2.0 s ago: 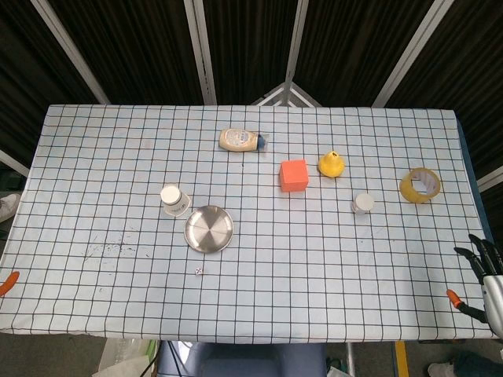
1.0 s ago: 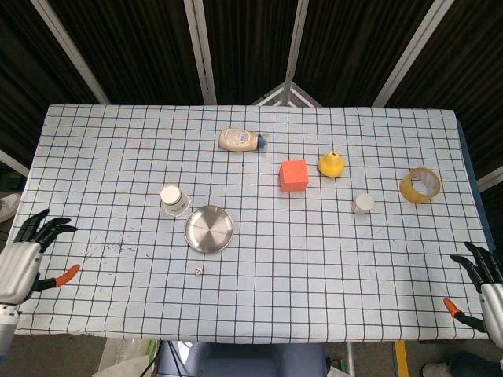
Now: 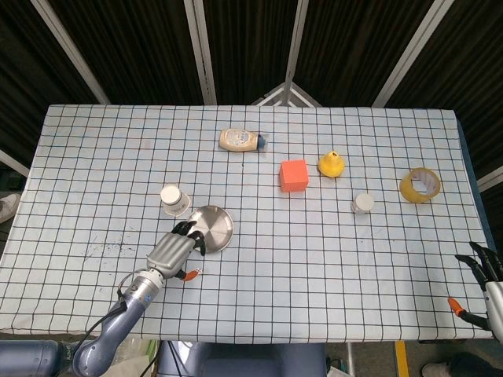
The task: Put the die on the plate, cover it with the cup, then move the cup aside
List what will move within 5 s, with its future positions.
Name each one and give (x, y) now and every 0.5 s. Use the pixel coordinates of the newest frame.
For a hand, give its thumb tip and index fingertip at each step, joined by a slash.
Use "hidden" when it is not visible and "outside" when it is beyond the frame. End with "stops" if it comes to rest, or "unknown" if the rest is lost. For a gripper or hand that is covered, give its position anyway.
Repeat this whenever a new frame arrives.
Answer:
small white die: (199, 271) (199, 271) (199, 271) (199, 271) (199, 271) (199, 271) (198, 272) (197, 271) (199, 265) (206, 242) (219, 232)
left robot hand: (197, 272)/(203, 253) (197, 271)/(200, 260) (195, 273)/(199, 262) (194, 275)/(201, 263) (194, 277)/(201, 264) (196, 277)/(201, 267) (196, 276)/(199, 268) (196, 275)/(199, 268) (197, 270)/(200, 262) (205, 247)/(208, 238) (217, 236)/(220, 228)

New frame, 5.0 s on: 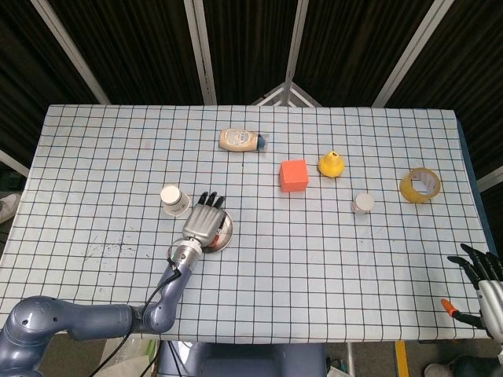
left robot hand: (217, 236)/(220, 228) (212, 232)/(216, 219) (201, 228)/(211, 190) (179, 204)/(181, 156) (160, 204)/(160, 164) (159, 210)/(160, 177) (166, 210)/(168, 178) (169, 206)/(170, 181) (170, 206)/(171, 181) stops
right robot hand: (442, 300)/(448, 258) (439, 301)/(445, 258) (438, 302)/(442, 260) (437, 302)/(442, 259) (437, 302)/(441, 260) stops

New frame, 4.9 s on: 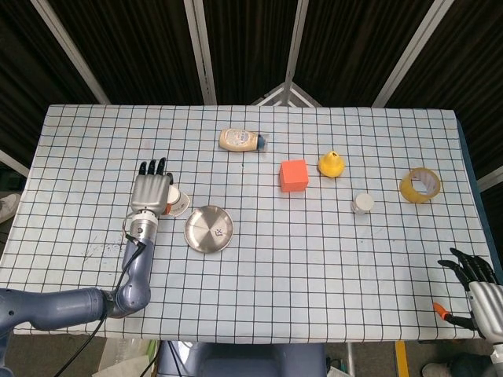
white paper cup: (175, 201) (190, 196) (207, 211) (216, 222) (219, 224) (215, 225) (217, 225) (218, 225) (214, 227) (209, 230) (220, 226)
left robot hand: (169, 206)/(171, 184) (182, 202)/(184, 178) (199, 216)/(202, 192) (208, 226)/(213, 203) (211, 229)/(218, 207) (209, 230)/(218, 207) (212, 231)/(222, 210) (213, 232)/(223, 210) (207, 233)/(218, 211) (203, 235)/(210, 213) (219, 234)/(228, 213)

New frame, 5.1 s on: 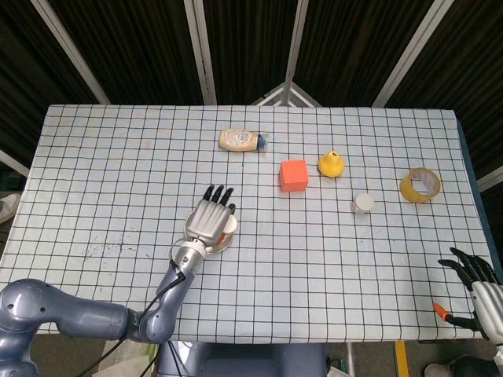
white paper cup: (223, 225) (214, 230) (204, 229) (215, 223) (218, 232) (197, 223) (194, 216) (190, 206) (133, 197) (114, 198) (123, 201)
left robot hand: (223, 234)/(233, 213) (208, 239)/(216, 218) (196, 236)/(204, 214) (214, 230)/(222, 209) (217, 245)/(226, 223) (193, 234)/(200, 211) (194, 228)/(200, 204) (191, 220)/(196, 194) (134, 208)/(132, 183) (115, 205)/(110, 183) (126, 209)/(122, 186)

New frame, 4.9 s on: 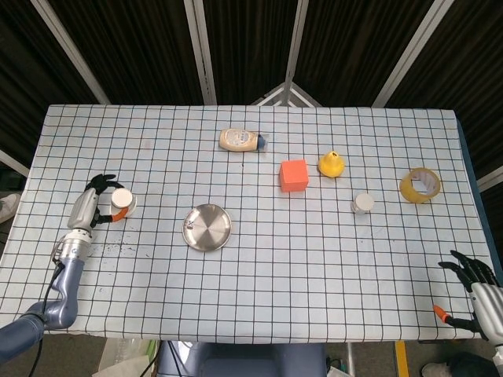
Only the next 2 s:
left robot hand: (127, 209)/(123, 187) (126, 208)/(122, 184) (126, 211)/(117, 175) (119, 210)/(99, 161) (104, 235)/(102, 203)

